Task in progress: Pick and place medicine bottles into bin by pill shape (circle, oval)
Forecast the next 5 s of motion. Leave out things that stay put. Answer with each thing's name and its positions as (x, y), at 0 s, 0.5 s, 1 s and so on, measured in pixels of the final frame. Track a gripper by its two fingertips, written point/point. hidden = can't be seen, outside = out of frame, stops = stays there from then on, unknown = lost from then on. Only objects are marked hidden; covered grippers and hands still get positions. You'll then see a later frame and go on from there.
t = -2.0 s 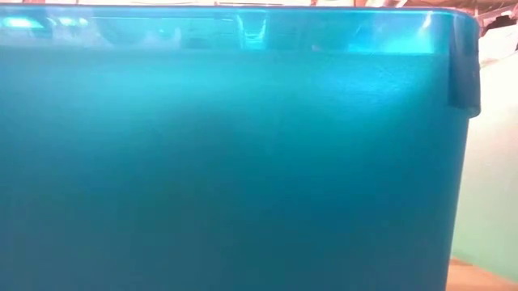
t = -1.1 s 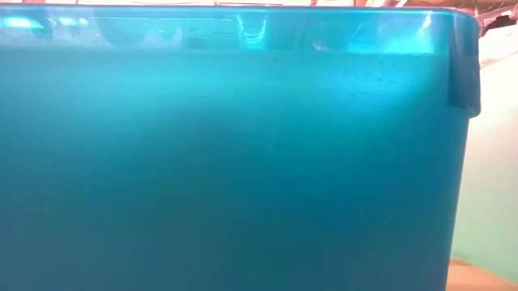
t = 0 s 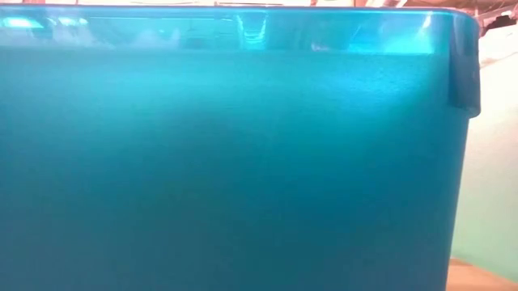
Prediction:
blue translucent plastic bin: (231, 147) (231, 147) (231, 147) (231, 147) (231, 147) (231, 147) (231, 147) (231, 147) (236, 148) (241, 148) (242, 148)
amber medicine bottle: hidden hidden (292, 10) (333, 23) hidden hidden hidden hidden hidden hidden hidden
black robot gripper: outside outside outside (292, 52)/(352, 52) (277, 87)/(329, 87) (270, 101)/(323, 101) (267, 101)/(328, 101) (264, 101)/(334, 101) (275, 95)/(348, 95) (287, 89)/(360, 89) outside

